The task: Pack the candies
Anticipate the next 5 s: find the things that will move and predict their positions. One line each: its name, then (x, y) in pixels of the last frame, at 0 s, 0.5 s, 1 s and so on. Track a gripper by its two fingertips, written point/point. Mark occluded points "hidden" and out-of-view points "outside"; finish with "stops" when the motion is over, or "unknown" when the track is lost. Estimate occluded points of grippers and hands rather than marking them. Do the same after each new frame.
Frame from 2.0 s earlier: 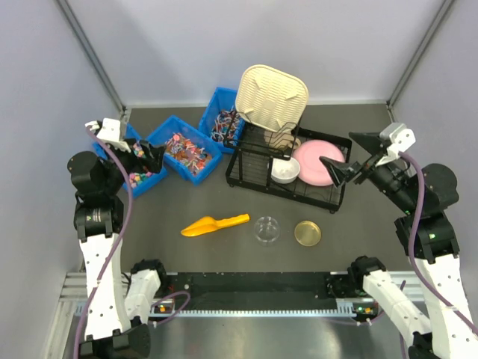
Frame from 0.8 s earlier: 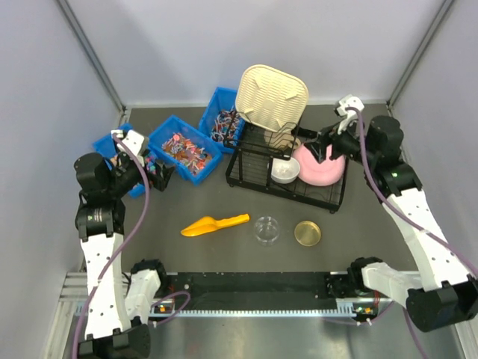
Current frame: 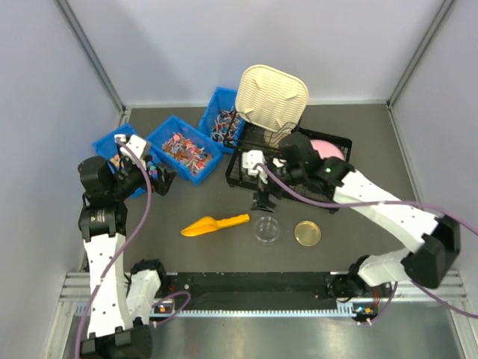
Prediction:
black wire dish rack: (288, 164) (288, 164) (298, 152) (307, 141) (307, 141) (307, 140) (312, 133) (321, 117) stops
cream ribbed tray: (272, 98) (272, 98) (286, 85) (298, 74) (298, 74) (298, 74) (301, 71) (304, 58) (306, 58) stops
pink plate: (319, 162) (319, 162) (328, 153) (337, 144) (337, 144) (337, 144) (339, 135) (343, 114) stops
white bowl: (285, 170) (285, 170) (294, 158) (302, 148) (302, 148) (302, 148) (307, 142) (318, 126) stops
beige mug: (282, 140) (282, 140) hidden (302, 119) (302, 119) (303, 118) (304, 113) (302, 103) stops
robot's right gripper: (249, 208)/(249, 181) (228, 191)/(231, 167) (240, 170)/(247, 149) (258, 172)/(264, 150) (287, 212)/(291, 191) (301, 205)/(309, 189) (313, 188)/(326, 174) (326, 158)/(345, 148) (328, 155)/(348, 145) (329, 169)/(349, 152) (280, 200)/(287, 171)

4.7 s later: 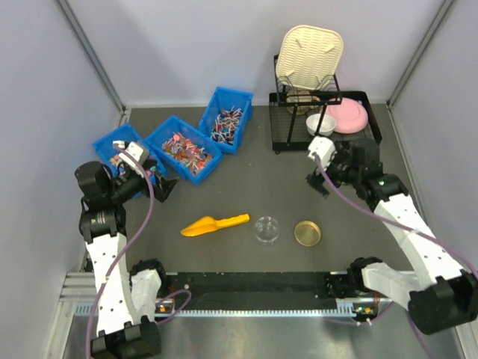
yellow plastic scoop: (214, 225) (214, 225) (214, 225) (214, 225) (215, 224) (222, 212) (231, 183) (230, 184) (230, 187) (231, 189) (230, 191)
robot's left gripper: (157, 161)/(179, 177) (153, 159)/(176, 173) (145, 158)/(170, 167) (143, 158)/(168, 166) (142, 158)/(167, 166) (147, 159)/(171, 169) (168, 158)/(183, 182) (202, 174)/(209, 200) (207, 176)/(211, 185) stops
robot's right gripper: (310, 183)/(326, 160) (266, 217)/(267, 188) (225, 219)/(222, 193) (224, 230)/(219, 204) (225, 234)/(222, 216) (235, 216)/(235, 212) (242, 191)/(242, 186) (240, 194)/(240, 189) (240, 195)/(240, 190) (240, 197)/(240, 192) (238, 200)/(238, 195)

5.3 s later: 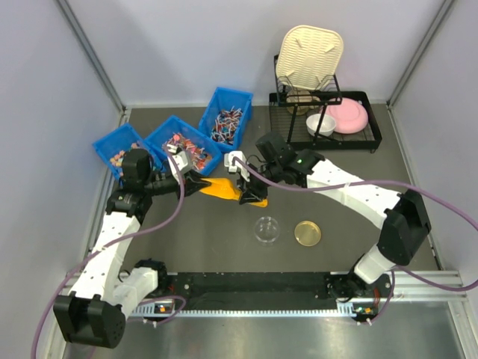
yellow plastic scoop: (230, 191) (229, 171) (234, 171) (235, 175) (236, 179) (236, 178) (241, 175) (257, 169) (281, 157) (285, 159) (285, 165)
blue bin of colourful lollipops: (184, 150) (184, 150) (184, 150) (184, 150) (184, 150) (184, 150) (184, 150) (184, 150) (184, 150) (189, 154) (195, 159)
robot's left gripper: (210, 181)/(211, 182) (207, 163)/(208, 164) (219, 163)/(219, 163) (221, 168)/(221, 168) (221, 170)/(221, 170) (220, 170)/(220, 170) (220, 169)/(220, 170) (196, 139)/(208, 148) (195, 165)/(211, 177) (200, 173)/(214, 185) (212, 180)/(216, 185)
robot's right gripper: (239, 201)/(239, 196) (246, 193)/(248, 165) (245, 177)/(252, 155) (246, 181)/(251, 163) (240, 189)/(244, 170) (241, 181)/(243, 173) (242, 181)/(244, 174) (259, 178)/(261, 171) (294, 159)/(297, 152) (293, 166)/(297, 160) (292, 171)/(296, 164)

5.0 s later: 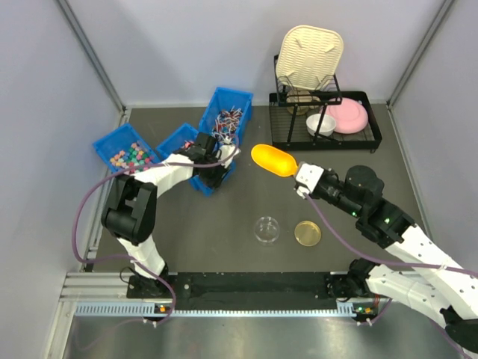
yellow plastic scoop: (285, 165) (285, 165) (286, 165) (285, 166) (282, 167) (273, 172) (269, 165) (266, 159) (265, 158) (263, 163) (249, 176)
blue bin of colourful lollipops: (196, 159) (203, 165) (211, 170) (217, 174) (217, 174) (216, 176) (220, 176) (224, 176) (226, 177) (225, 178) (220, 178)
robot's left gripper: (215, 182)/(220, 187) (241, 189)/(249, 199) (221, 163)/(237, 179) (176, 146)/(197, 156) (182, 165)/(197, 172) (188, 169)/(194, 172) (193, 175)/(195, 176) (205, 185)/(206, 185) (210, 189)/(211, 189) (197, 181)/(199, 181) (196, 182)/(197, 182)
robot's right gripper: (292, 171)/(296, 164) (294, 170)/(298, 164) (294, 170)/(298, 163) (293, 171)/(297, 164) (289, 174)/(292, 167) (280, 176)/(281, 169) (267, 173)/(268, 167) (268, 160)/(269, 153) (268, 164)/(269, 157) (270, 165)/(272, 159) (265, 181)/(266, 176)

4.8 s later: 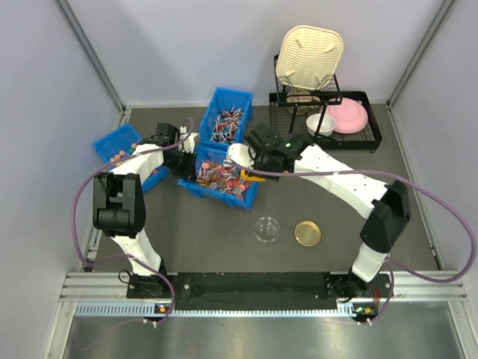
yellow plastic scoop: (254, 174) (240, 179) (225, 185) (227, 178) (229, 172) (239, 175) (270, 202) (288, 221) (288, 226) (288, 226) hidden
blue bin of colourful lollipops: (221, 177) (219, 179) (217, 182) (216, 179) (216, 176) (215, 174) (214, 173) (211, 172) (209, 171) stops
robot's left gripper: (195, 181)/(197, 181) (192, 181)/(194, 182) (190, 182)/(192, 183) (189, 182)/(191, 183) (192, 181)/(194, 181) (190, 180)/(192, 180) (188, 180)/(190, 180) (183, 178)/(185, 179) stops
robot's right gripper: (269, 175)/(270, 169) (254, 180)/(254, 175) (239, 185)/(239, 179) (226, 184)/(227, 179) (229, 181)/(231, 176) (239, 177)/(241, 172) (276, 195)/(276, 189) (310, 222)/(309, 215) (309, 221)/(307, 214) (306, 219)/(304, 213) (298, 215)/(295, 209)

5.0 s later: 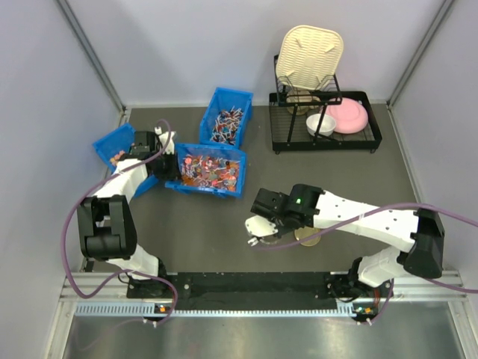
yellow plastic scoop: hidden hidden hidden (225, 169) hidden (213, 182) (212, 182) (215, 187) (220, 182) (226, 179) (240, 167)
blue bin of colourful lollipops: (206, 171) (208, 171) (205, 171) (202, 172) (200, 173) (202, 178) (203, 181) (204, 182) (205, 176) (203, 174) (202, 173)
robot's right gripper: (298, 215)/(295, 209) (286, 194)/(284, 188) (251, 167)/(249, 162) (239, 166)/(236, 161) (233, 173)/(232, 167) (227, 180)/(227, 174) (219, 190)/(219, 185) (218, 193)/(219, 188) (220, 186)/(222, 181) (225, 183)/(227, 177) (235, 172)/(238, 166)

